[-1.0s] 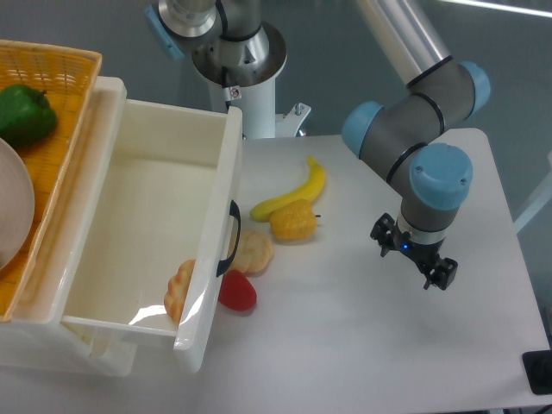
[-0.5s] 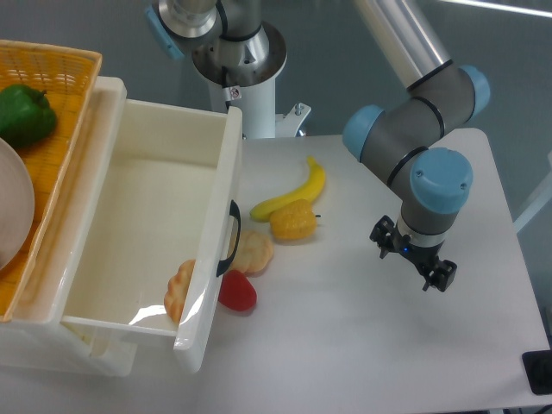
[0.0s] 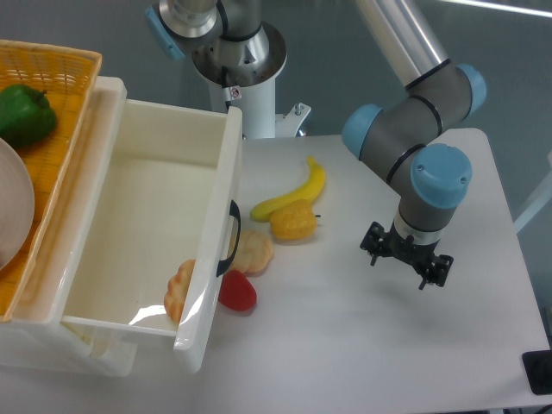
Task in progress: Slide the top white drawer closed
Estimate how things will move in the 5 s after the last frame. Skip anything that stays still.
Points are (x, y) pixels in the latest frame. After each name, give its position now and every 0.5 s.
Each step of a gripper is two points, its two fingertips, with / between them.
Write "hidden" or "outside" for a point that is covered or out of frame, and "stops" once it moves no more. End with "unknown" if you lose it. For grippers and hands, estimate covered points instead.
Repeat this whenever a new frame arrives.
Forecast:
top white drawer: (152, 231) (152, 231) (152, 231) (152, 231) (152, 231) (152, 231) (151, 231) (147, 230) (136, 229) (125, 228) (106, 226)
golden braided bread: (184, 293) (184, 293) (184, 293) (184, 293) (184, 293) (184, 293) (183, 293) (179, 292) (170, 290) (159, 288) (138, 286)
gripper: (419, 283)/(376, 260) (399, 287)/(351, 276) (342, 283)/(325, 280) (296, 267)/(292, 266) (275, 257)/(272, 257) (258, 250)/(255, 249) (245, 242)/(242, 241) (239, 240)/(235, 239) (230, 237)/(226, 236) (218, 236)/(213, 234) (200, 235)/(195, 233)

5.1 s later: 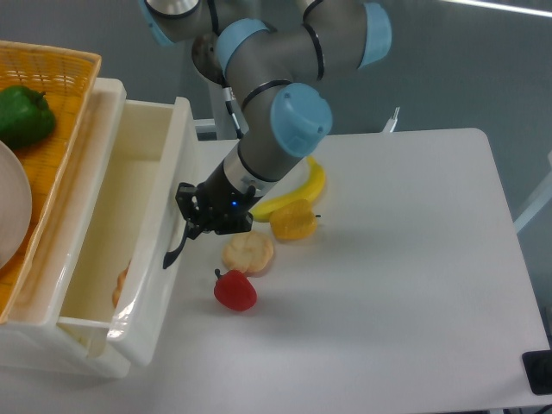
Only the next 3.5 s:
top white drawer: (101, 225) (70, 222) (49, 219) stops
gripper: (194, 235)/(189, 232) (165, 231)/(159, 229) (143, 229)/(137, 226) (142, 230)/(133, 226) (212, 244)/(188, 235) (319, 243)/(266, 229) (409, 240)/(356, 232) (470, 238)/(421, 218)

